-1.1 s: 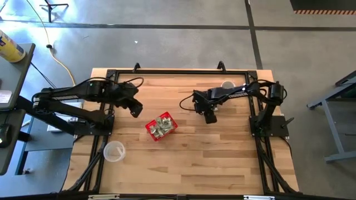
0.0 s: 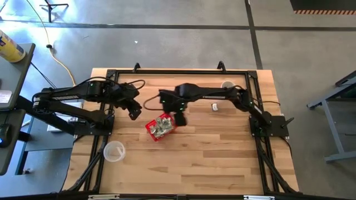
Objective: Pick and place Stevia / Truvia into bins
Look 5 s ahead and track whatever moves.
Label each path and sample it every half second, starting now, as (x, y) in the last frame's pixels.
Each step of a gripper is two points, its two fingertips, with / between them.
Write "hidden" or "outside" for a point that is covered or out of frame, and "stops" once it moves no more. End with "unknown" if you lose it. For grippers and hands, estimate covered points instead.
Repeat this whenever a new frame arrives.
small white and green sweetener packet: (215, 107) (215, 107) hidden hidden hidden (164, 121) stops
robot's left gripper: (139, 105)/(142, 108) (140, 104)/(142, 107) (143, 104)/(146, 107) (143, 103)/(145, 106) (144, 104)/(146, 107) (146, 107)/(148, 110) (148, 113)/(149, 115) (141, 102)/(141, 104) (144, 107)/(144, 110) stops
robot's right gripper: (174, 118)/(174, 113) (210, 107)/(215, 102) (211, 107)/(218, 106) (192, 114)/(192, 113) (165, 123)/(165, 123) (179, 117)/(180, 112) (210, 119)/(212, 117) (221, 112)/(220, 109) (220, 109)/(220, 106) (221, 102)/(223, 100) (221, 102)/(223, 100)

